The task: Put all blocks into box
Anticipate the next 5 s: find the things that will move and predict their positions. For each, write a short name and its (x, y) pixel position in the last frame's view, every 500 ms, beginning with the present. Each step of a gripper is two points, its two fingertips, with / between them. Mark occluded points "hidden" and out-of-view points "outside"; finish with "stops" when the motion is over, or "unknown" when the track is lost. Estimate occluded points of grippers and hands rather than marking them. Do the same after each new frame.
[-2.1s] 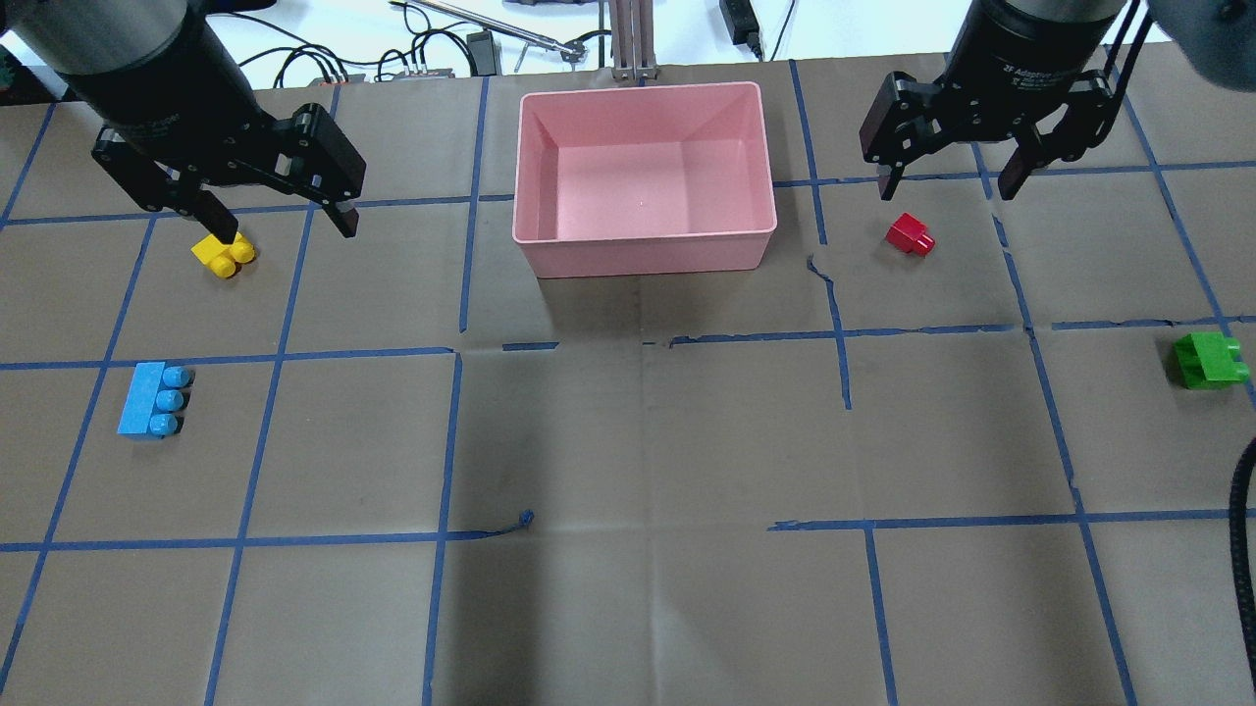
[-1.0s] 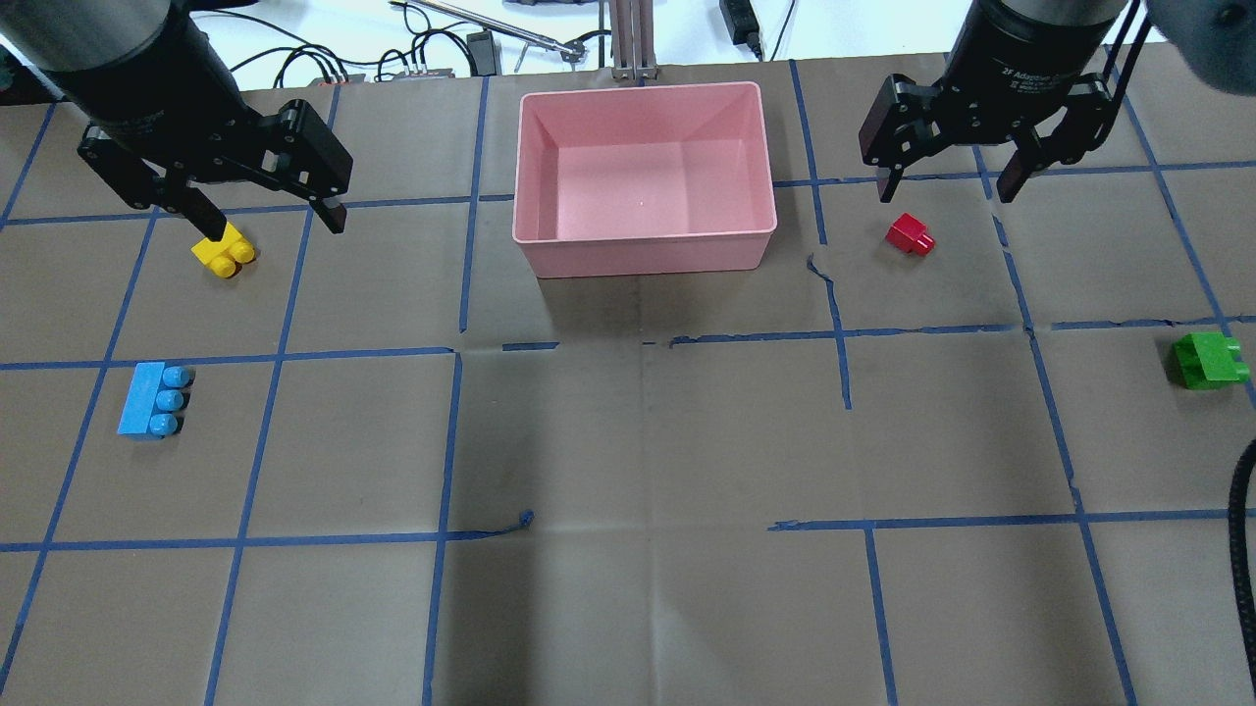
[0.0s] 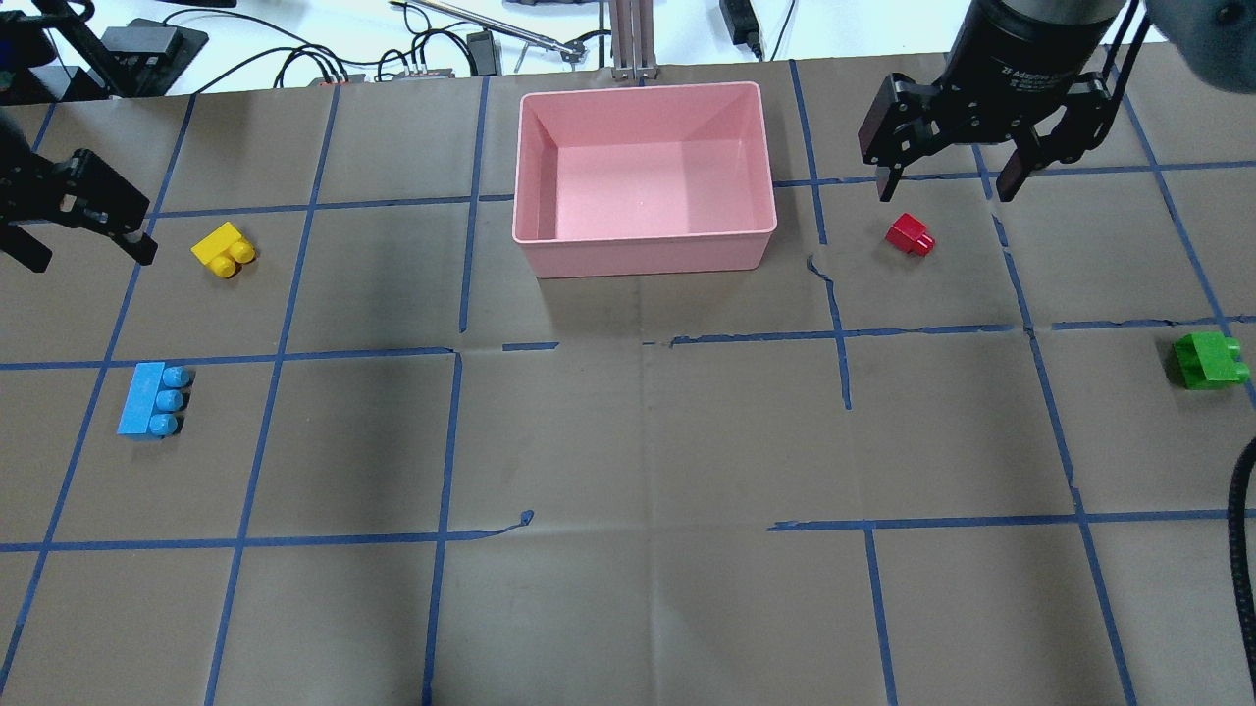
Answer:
blue block: (153, 400) (153, 400) (153, 400) (153, 400) (150, 403) (138, 403) (143, 379) (213, 298) (348, 223) (436, 181) (551, 166)
green block: (1209, 359) (1209, 359) (1209, 359) (1209, 359) (1209, 359) (1209, 359) (1209, 359) (1211, 361) (1210, 360) (1219, 339) (1219, 198)
robot's left gripper: (52, 266)/(148, 260) (62, 322)/(137, 326) (96, 350)/(160, 355) (117, 366)/(175, 374) (135, 388)/(192, 397) (137, 389)/(177, 396) (136, 361)/(175, 370) (216, 280)/(253, 296) (361, 198)/(397, 223) (477, 153)/(513, 179) (552, 143)/(585, 169)
robot's right gripper: (884, 196)/(993, 197) (931, 190)/(1037, 187) (1108, 194)/(1207, 183) outside outside (1223, 321)/outside (1177, 353)/(1252, 367) (1174, 359)/(1247, 370) (1182, 365)/(1231, 372) (1192, 320)/(1243, 324) (1191, 209)/(1246, 208)

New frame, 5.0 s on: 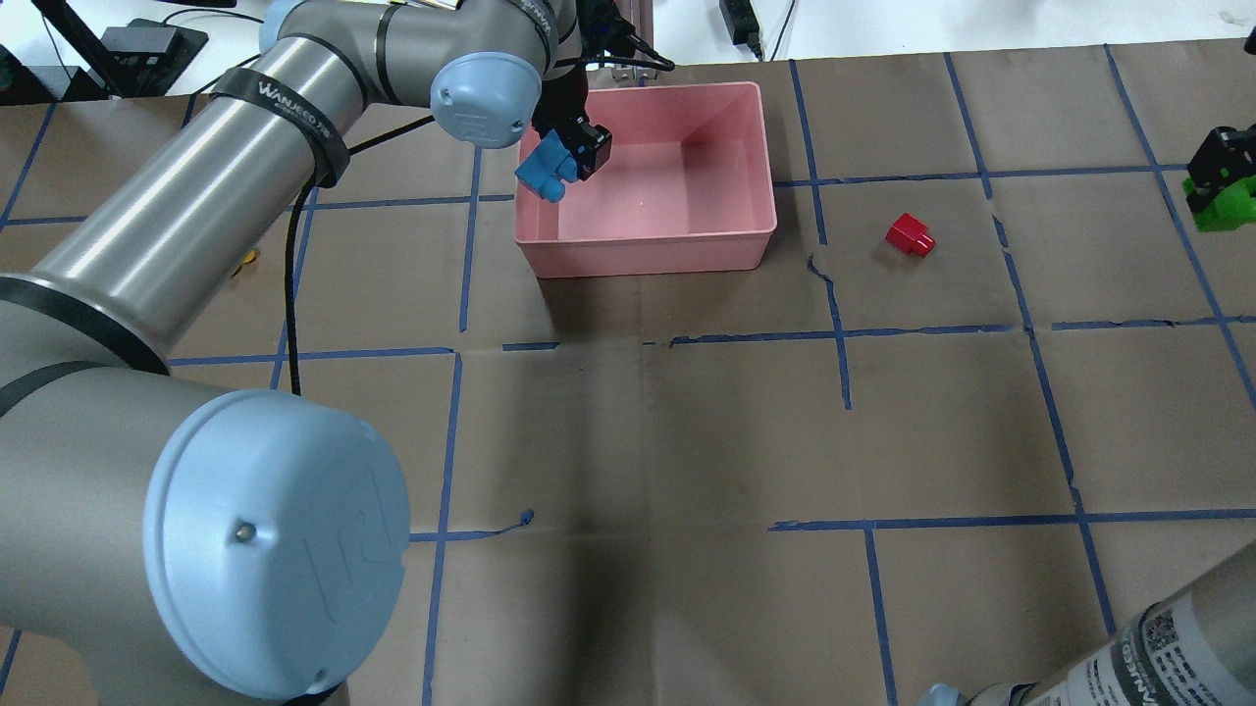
blue block: (549, 165) (581, 184) (612, 203) stops
green block: (1225, 200) (1103, 148) (981, 95) (888, 98) (734, 143) (716, 165) (719, 183) stops
yellow block: (224, 249) (224, 249) (224, 249) (224, 249) (224, 249) (224, 249) (224, 249) (226, 247) (240, 230) (312, 180) (440, 143)
robot's left gripper: (550, 143)/(583, 169) (573, 132)/(617, 168) (486, 95)/(541, 132) (334, 136)/(396, 159) (218, 182)/(277, 208) (175, 222)/(220, 255) (191, 234)/(227, 268) (208, 243)/(233, 268) (230, 221)/(255, 244) (299, 172)/(334, 190) (417, 140)/(461, 148)
robot's right gripper: (1192, 214)/(1247, 213) (1114, 119)/(1173, 114) (952, 104)/(1010, 99) (758, 125)/(811, 121) (690, 157)/(736, 154) (676, 155)/(743, 152) (694, 131)/(769, 127) (796, 103)/(874, 92) (891, 149)/(954, 125) (898, 220)/(947, 187) (888, 263)/(934, 231)

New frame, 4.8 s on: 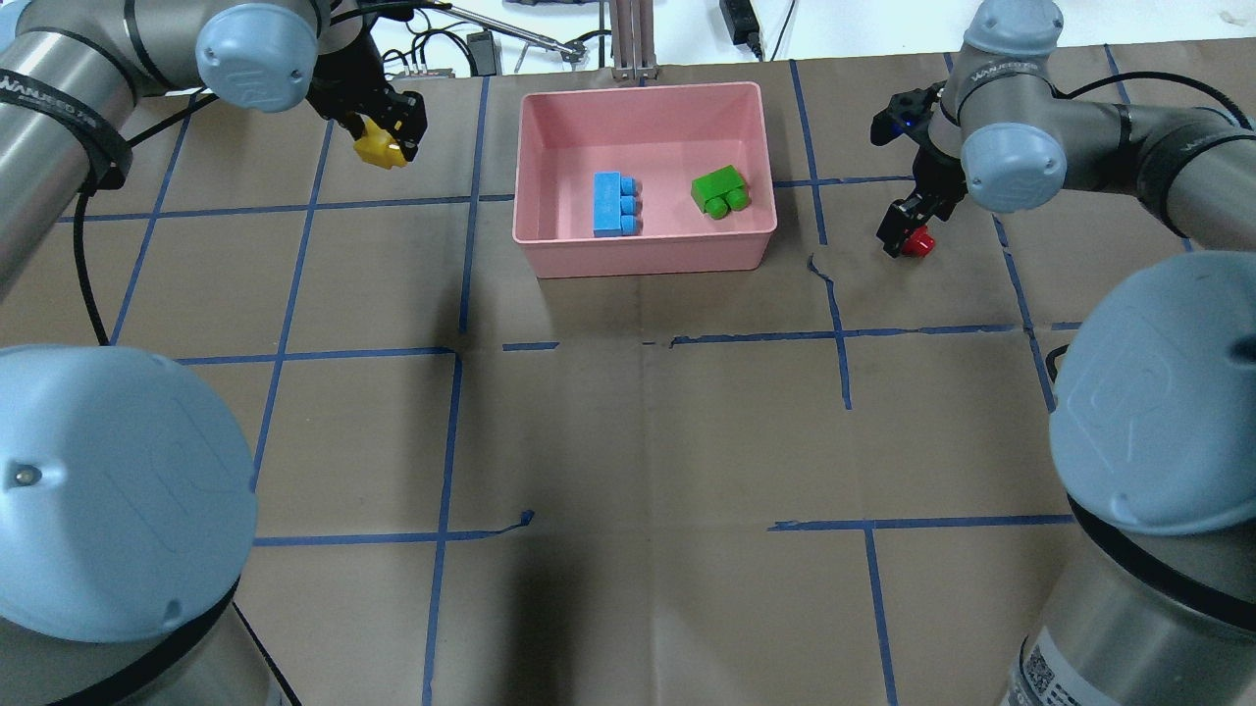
yellow block: (383, 141) (533, 145) (596, 174) (621, 186) stops
red block: (911, 235) (911, 235) (911, 235) (916, 210) (920, 145) (839, 92) (711, 135) (690, 158) (707, 158) (696, 228) (709, 229)
robot's left gripper: (365, 144)/(407, 156) (513, 147)/(556, 153) (578, 154)/(634, 164) (508, 139)/(577, 148) (403, 149)/(480, 150) (361, 152)/(442, 151) (318, 140)/(406, 139) (275, 141)/(375, 140) (274, 158)/(376, 154) (269, 168)/(373, 163) (268, 170)/(373, 165)
robot's right gripper: (890, 251)/(937, 218) (887, 269)/(928, 240) (897, 252)/(921, 235) (905, 230)/(923, 217) (919, 149)/(943, 139) (824, 99)/(852, 98) (683, 146)/(709, 149) (658, 164)/(700, 169) (651, 155)/(719, 164) (655, 168)/(723, 171) (672, 160)/(742, 156)

